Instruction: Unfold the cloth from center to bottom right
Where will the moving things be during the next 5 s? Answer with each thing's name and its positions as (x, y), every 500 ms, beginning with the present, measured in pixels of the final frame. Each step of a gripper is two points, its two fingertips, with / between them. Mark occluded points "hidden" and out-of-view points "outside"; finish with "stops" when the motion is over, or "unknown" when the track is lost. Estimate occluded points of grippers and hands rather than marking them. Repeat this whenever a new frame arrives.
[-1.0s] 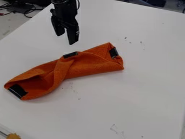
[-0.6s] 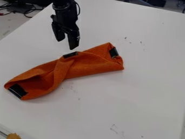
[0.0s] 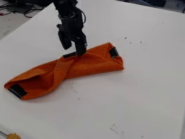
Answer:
orange cloth: (66, 71) (66, 71) (66, 71) (65, 71) (64, 70) (65, 70) (67, 70) (69, 71) stops
black robot gripper: (68, 48)/(81, 55) (67, 51)/(79, 58) (66, 51)/(78, 57) (69, 53)/(75, 57) (70, 54)/(74, 57) (72, 53)/(77, 56) (75, 51)/(83, 56) (77, 50)/(89, 56) (79, 48)/(90, 55) (78, 47)/(87, 53) (71, 51)/(84, 59)

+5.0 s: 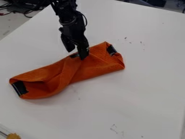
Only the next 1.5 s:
orange cloth: (70, 71) (69, 71) (70, 71) (74, 69)
black robot gripper: (71, 51)/(84, 59) (76, 54)/(80, 56) (77, 53)/(81, 55) (83, 51)/(86, 53)

